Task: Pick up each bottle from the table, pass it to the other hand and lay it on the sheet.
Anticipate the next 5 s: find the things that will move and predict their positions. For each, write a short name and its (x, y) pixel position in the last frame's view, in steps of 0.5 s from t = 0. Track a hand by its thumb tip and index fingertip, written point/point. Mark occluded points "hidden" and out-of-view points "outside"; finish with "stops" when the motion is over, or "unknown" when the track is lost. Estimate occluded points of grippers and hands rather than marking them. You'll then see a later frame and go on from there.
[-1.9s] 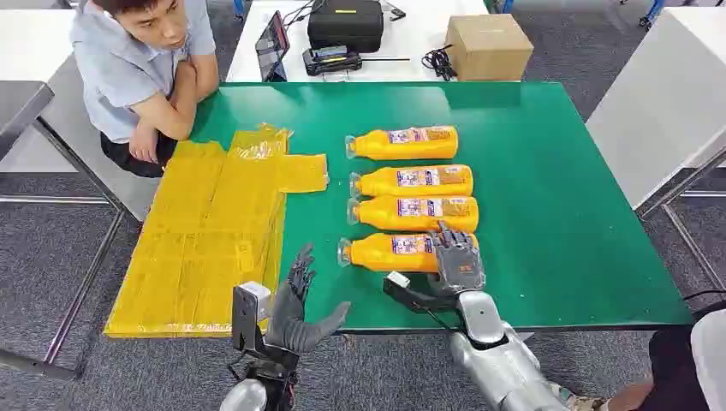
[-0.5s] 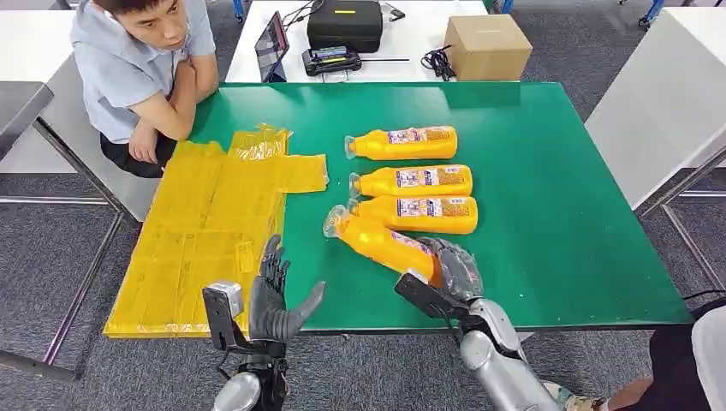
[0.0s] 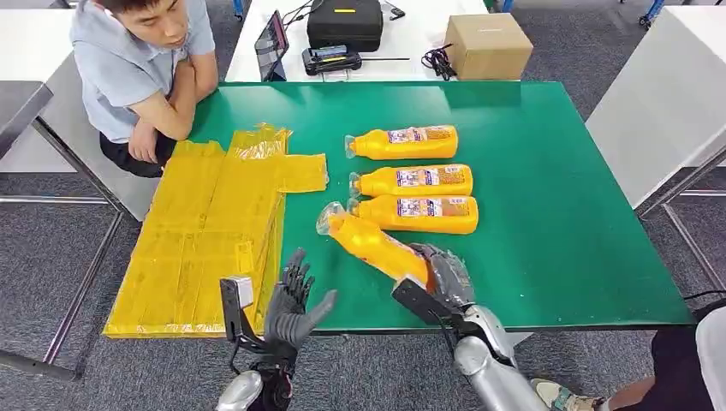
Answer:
orange detergent bottle: (380, 249) (362, 251) (341, 246) (337, 245) (336, 250) (324, 251) (318, 252) (318, 251) (318, 247) (296, 235) (253, 225)
left robot hand: (335, 292)/(302, 250) (345, 285)/(309, 241) (347, 274)/(308, 238) (349, 272)/(308, 236) (354, 272)/(311, 241) (353, 271)/(309, 241) (351, 270)/(305, 239) (347, 268)/(299, 237) (346, 270)/(292, 234) (316, 261)/(277, 215) (264, 251)/(248, 200)
right robot hand: (405, 282)/(410, 245) (388, 286)/(391, 246) (369, 280)/(372, 239) (363, 279)/(368, 239) (362, 284)/(368, 244) (351, 287)/(357, 246) (347, 293)/(355, 247) (349, 301)/(359, 247) (352, 310)/(363, 255) (355, 311)/(366, 256) (351, 315)/(362, 251)

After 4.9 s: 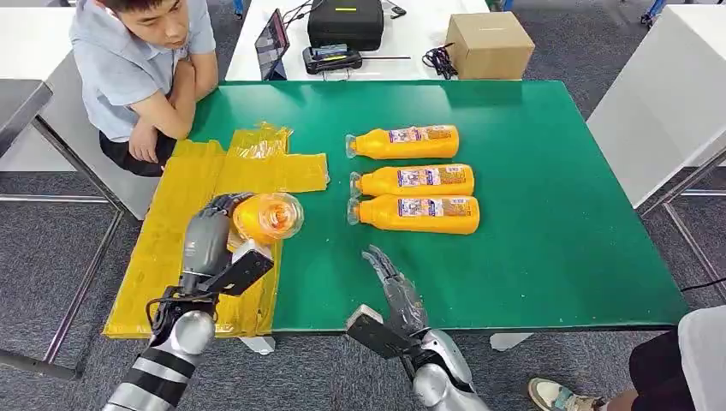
orange detergent bottle: (258, 221) (234, 241) (234, 242) (239, 232) stops
orange detergent bottle: (415, 213) (415, 213) (415, 213) (415, 213) (415, 213) (415, 213) (415, 213) (421, 220) (422, 250) (423, 263) (423, 263)
left robot hand: (270, 249)/(250, 195) (240, 261)/(239, 217) (244, 264)/(246, 217) (249, 255)/(253, 213) (255, 251)/(260, 213) (267, 265)/(272, 221) (291, 288)/(295, 233) (314, 297)/(292, 236) (303, 295)/(249, 233) (307, 292)/(244, 230) (323, 296)/(267, 229)
right robot hand: (354, 314)/(364, 253) (340, 317)/(355, 241) (338, 317)/(353, 240) (337, 316)/(352, 240) (338, 318)/(352, 243) (341, 323)/(358, 248) (353, 318)/(382, 245) (371, 309)/(419, 238) (394, 297)/(449, 239) (422, 304)/(448, 244) (462, 288)/(481, 230)
person's right hand: (184, 64)/(195, 67) (184, 64)/(195, 67) (184, 64)/(195, 67) (184, 64)/(195, 67) (184, 64)/(195, 67) (185, 59)/(196, 64) (269, 124)/(278, 139) (365, 210)/(371, 228) (309, 102)/(313, 111) (181, 3)/(195, 2) (236, 201)/(237, 223)
second person's hand: outside (684, 184)/(666, 175) (670, 186)/(648, 179) (677, 186)/(655, 178) outside outside outside outside outside outside outside

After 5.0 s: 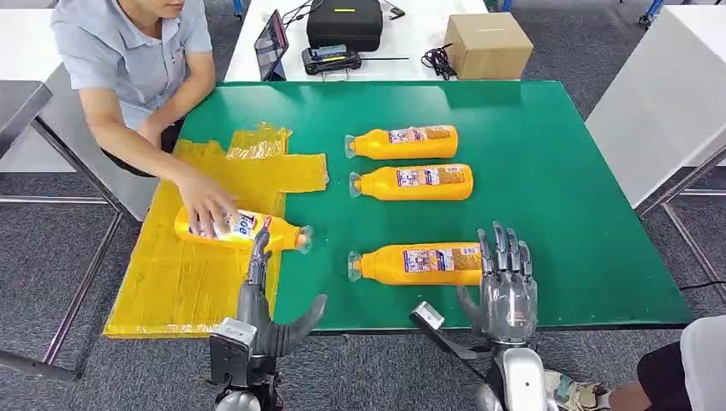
orange detergent bottle: (240, 227) (240, 176) (239, 135) stops
orange detergent bottle: (423, 263) (423, 260) (422, 258) (422, 259) (422, 260) (421, 255) (420, 252) (421, 242) (421, 236) (409, 232) (391, 224)
left robot hand: (323, 296)/(267, 229) (335, 304)/(284, 235) (344, 311)/(299, 240) (344, 313)/(304, 245) (346, 317)/(312, 250) (352, 325)/(320, 255) (354, 326)/(324, 257) (354, 324)/(324, 254) (353, 319)/(321, 249) (351, 308)/(317, 243) (349, 293)/(315, 237)
right robot hand: (462, 288)/(481, 230) (453, 283)/(470, 224) (444, 280)/(460, 220) (437, 285)/(449, 225) (430, 286)/(437, 228) (432, 280)/(434, 221) (432, 276)/(434, 226) (434, 265)/(437, 224) (436, 261)/(439, 221) (427, 258)/(431, 218) (411, 254)/(417, 212)
person's right hand: (236, 201)/(237, 223) (203, 121)/(209, 138) (177, 57)/(186, 69) (178, 55)/(188, 63) stops
person's left hand: (159, 141)/(158, 154) (159, 148)/(160, 162) (159, 154)/(161, 168) stops

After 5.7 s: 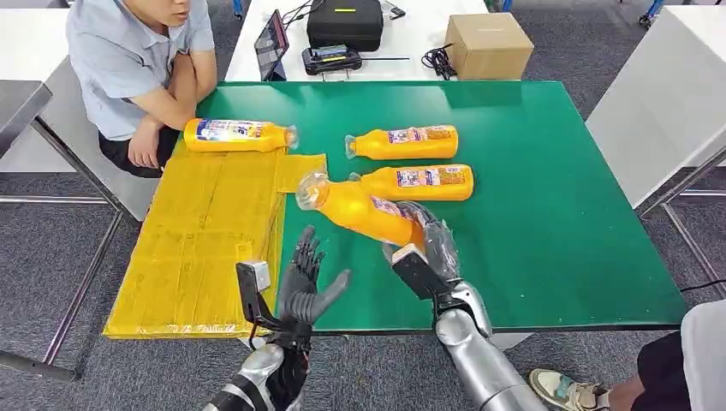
orange detergent bottle: (365, 213) (343, 215) (330, 217) (323, 219) (313, 225) (307, 227) (312, 228) (313, 227) (304, 225) (250, 203) (214, 204)
left robot hand: (347, 272)/(312, 227) (356, 258)/(318, 221) (356, 250)/(317, 217) (349, 248)/(311, 216) (337, 236)/(298, 207) (330, 233)/(299, 199) (337, 235)/(301, 201) (340, 238)/(303, 200) (332, 239)/(302, 195) (278, 218)/(246, 172) (234, 230)/(227, 178)
right robot hand: (388, 248)/(397, 204) (373, 251)/(377, 204) (363, 254)/(364, 204) (356, 257)/(356, 205) (343, 259)/(347, 211) (337, 262)/(343, 213) (336, 266)/(350, 200) (343, 267)/(361, 201) (363, 260)/(377, 208) (365, 265)/(384, 214) (351, 276)/(380, 215)
second person's hand: outside outside outside outside outside outside outside outside outside (703, 131)/(683, 119) (640, 151)/(621, 143)

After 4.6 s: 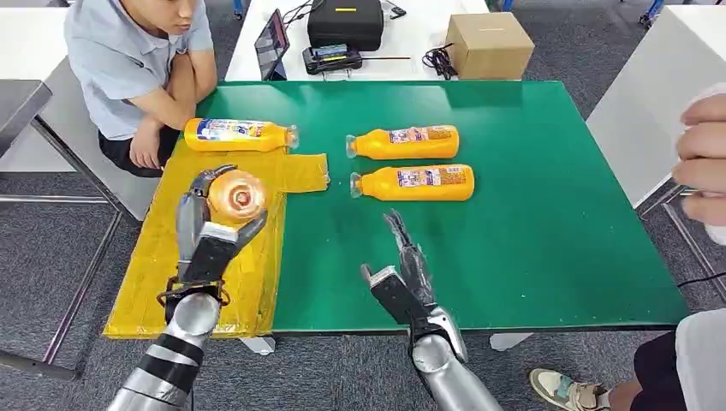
orange detergent bottle: (237, 198) (209, 205) (214, 211) (219, 216) (225, 221) (227, 222) (230, 222) (228, 228) stops
left robot hand: (265, 212)/(233, 167) (226, 234)/(226, 181) (230, 239)/(233, 190) (235, 244)/(239, 199) (239, 249)/(246, 208) (245, 250)/(252, 208) (250, 251)/(259, 208) (272, 258)/(282, 211) (285, 257)/(300, 210) (302, 269)/(326, 214) (320, 279)/(343, 221)
right robot hand: (364, 267)/(385, 215) (347, 278)/(379, 215) (347, 279)/(377, 214) (346, 279)/(376, 213) (346, 279)/(374, 212) (347, 279)/(376, 212) (348, 278)/(377, 212) (352, 283)/(381, 218) (355, 286)/(386, 222) (363, 288)/(396, 224) (373, 287)/(409, 225)
person's right hand: (179, 57)/(191, 61) (179, 57)/(191, 61) (180, 57)/(191, 62) (181, 58)/(192, 62) (181, 58)/(193, 62) (182, 58)/(193, 62) (183, 58)/(194, 62) (182, 57)/(193, 62) (181, 56)/(193, 60) (180, 52)/(192, 58) (311, 131)/(321, 147)
second person's hand: (703, 131)/(683, 119) (624, 157)/(606, 149) (621, 163)/(602, 155) (618, 169)/(599, 162) (615, 175)/(596, 168) (664, 159)/(648, 151) (714, 144)/(701, 134) outside outside outside outside

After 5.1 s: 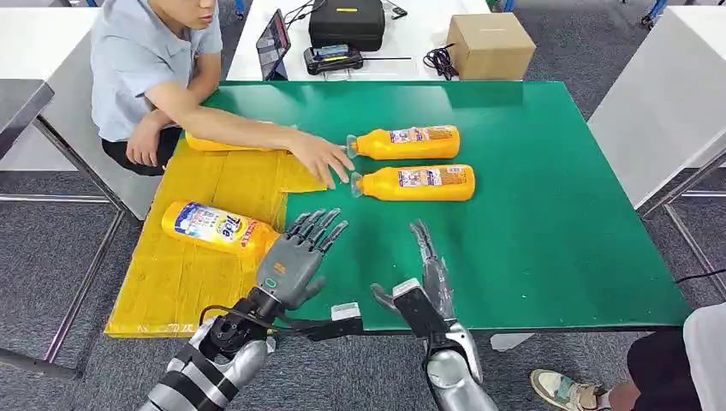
orange detergent bottle: (227, 230) (227, 230) (227, 230) (226, 169) stops
orange detergent bottle: (414, 183) (421, 250) (417, 263) (417, 266) (419, 267) (419, 267) (418, 265) stops
left robot hand: (323, 280)/(346, 223) (348, 271)/(319, 202) (351, 267)/(302, 200) (338, 269)/(278, 203) (344, 271)/(287, 211) (368, 286)/(324, 223) (375, 293)/(332, 225) (375, 295)/(333, 225) (375, 295)/(332, 224) (378, 297)/(337, 228) (381, 300)/(343, 229)
right robot hand: (374, 286)/(412, 225) (386, 276)/(433, 211) (406, 270)/(470, 213) (420, 294)/(436, 237) (451, 282)/(488, 224) (449, 268)/(473, 209) (442, 273)/(466, 214) (437, 285)/(453, 223) (435, 290)/(447, 230) (432, 292)/(444, 233) (429, 288)/(441, 227)
person's right hand: (344, 151)/(353, 169) (365, 242)/(370, 260) (286, 209)/(280, 240) (245, 158)/(246, 177) (216, 10)/(223, 20) (204, 25)/(216, 34) (177, 50)/(190, 58) stops

